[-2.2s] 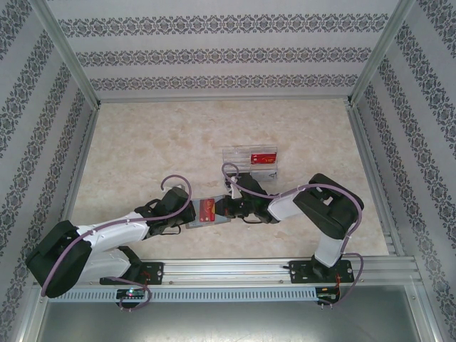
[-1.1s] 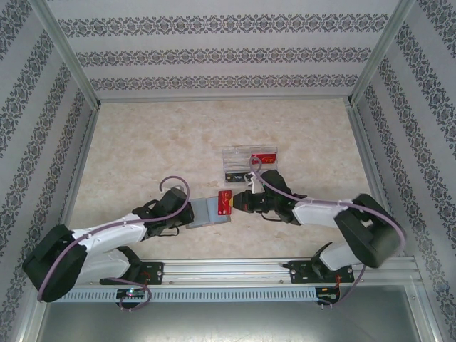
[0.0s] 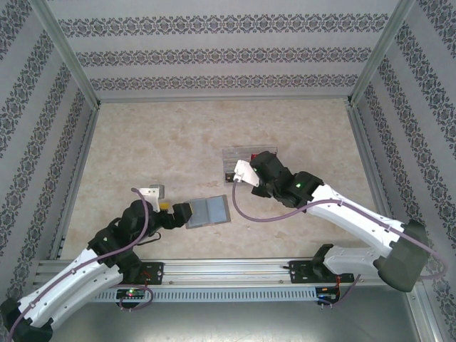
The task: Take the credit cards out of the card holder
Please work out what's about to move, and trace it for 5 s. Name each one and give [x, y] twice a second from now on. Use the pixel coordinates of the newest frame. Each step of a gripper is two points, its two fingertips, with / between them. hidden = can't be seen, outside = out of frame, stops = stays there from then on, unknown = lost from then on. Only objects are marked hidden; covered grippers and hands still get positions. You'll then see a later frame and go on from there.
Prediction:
robot's left gripper: [167, 201]/[186, 198] [165, 203]/[184, 200] [164, 203]/[184, 200] [164, 204]/[184, 200] [164, 204]/[184, 200] [163, 204]/[183, 200] [163, 204]/[183, 200] [162, 204]/[182, 200] [165, 207]/[183, 203] [184, 207]/[197, 202] [192, 210]/[203, 205]
robot's right gripper: [255, 171]/[256, 170] [264, 166]/[264, 166] [266, 162]/[266, 162] [265, 158]/[265, 156] [265, 160]/[266, 152] [263, 151]/[266, 143] [263, 149]/[266, 141] [265, 139]/[272, 132] [247, 172]/[253, 169] [229, 203]/[233, 202] [226, 207]/[227, 207]

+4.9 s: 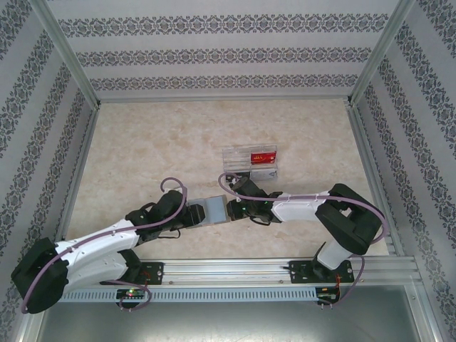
robot's left gripper: [192, 210]/[203, 205] [189, 210]/[201, 205] [191, 210]/[204, 205] [198, 209]/[212, 204] [201, 208]/[217, 202] [194, 202]/[204, 198] [189, 208]/[191, 207] stops
robot's right gripper: [227, 207]/[228, 207] [225, 207]/[227, 207] [225, 207]/[226, 207] [225, 207]/[226, 207] [224, 207]/[227, 207] [218, 202]/[221, 201] [203, 207]/[207, 206] [200, 207]/[204, 207] stops

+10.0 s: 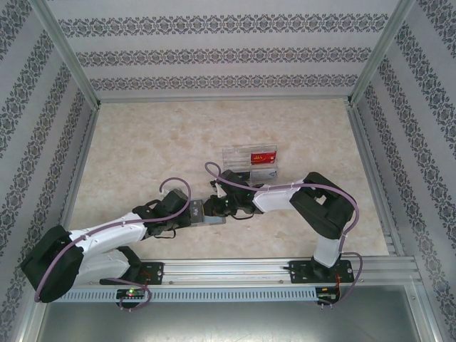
black credit card: [196, 212] [197, 212] [196, 212] [196, 212] [197, 211] [198, 211] [200, 211] [205, 210] [218, 202] hidden hidden
robot's left gripper: [186, 210]/[187, 210] [188, 209]/[188, 209] [189, 209]/[189, 209] [188, 210]/[188, 210] [188, 210]/[188, 210] [188, 210]/[188, 210] [188, 210]/[188, 210] [188, 210]/[188, 210] [186, 211]/[186, 211] [174, 206]/[194, 200] [167, 204]/[189, 200]
robot's right gripper: [202, 210]/[205, 211] [200, 209]/[204, 209] [200, 211]/[203, 211] [201, 211]/[201, 211] [199, 210]/[202, 211] [200, 210]/[202, 211] [204, 210]/[204, 210] [209, 209]/[209, 209] [222, 201]/[222, 201] [235, 185]/[235, 185] [241, 178]/[241, 177]

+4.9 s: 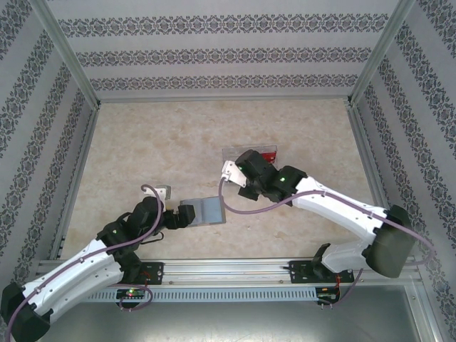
robot's left gripper: [168, 204]/[190, 200] [165, 205]/[186, 201] [164, 205]/[186, 201] [164, 205]/[186, 201] [164, 206]/[185, 203] [176, 210]/[188, 206] [183, 212]/[192, 209] [183, 214]/[193, 210] [188, 212]/[198, 208] [192, 210]/[205, 205] [204, 207]/[214, 204]
robot's right gripper: [241, 177]/[241, 176] [241, 175]/[241, 174] [240, 171]/[240, 170] [238, 169]/[239, 163] [235, 170]/[238, 164] [228, 200]/[228, 200] [223, 209]/[223, 209] stops

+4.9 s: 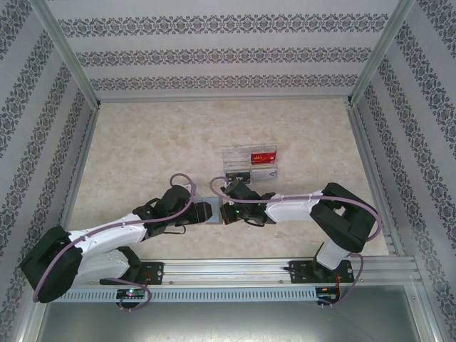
white credit card: hidden [190, 210] [190, 210] [190, 210] [193, 210] [193, 210] [193, 210] [194, 209] [197, 208] [201, 207] [214, 201]
robot's left gripper: [201, 206]/[212, 203] [198, 198]/[204, 196] [185, 202]/[190, 201] [181, 205]/[188, 203] [185, 207]/[192, 204] stops
robot's right gripper: [221, 211]/[221, 210] [217, 206]/[220, 205] [206, 207]/[209, 206] [204, 209]/[208, 208] [203, 211]/[208, 210] [198, 212]/[202, 212] [198, 212]/[201, 212] [199, 211]/[199, 211] [201, 209]/[202, 209] [206, 208]/[207, 208] [218, 203]/[219, 203]

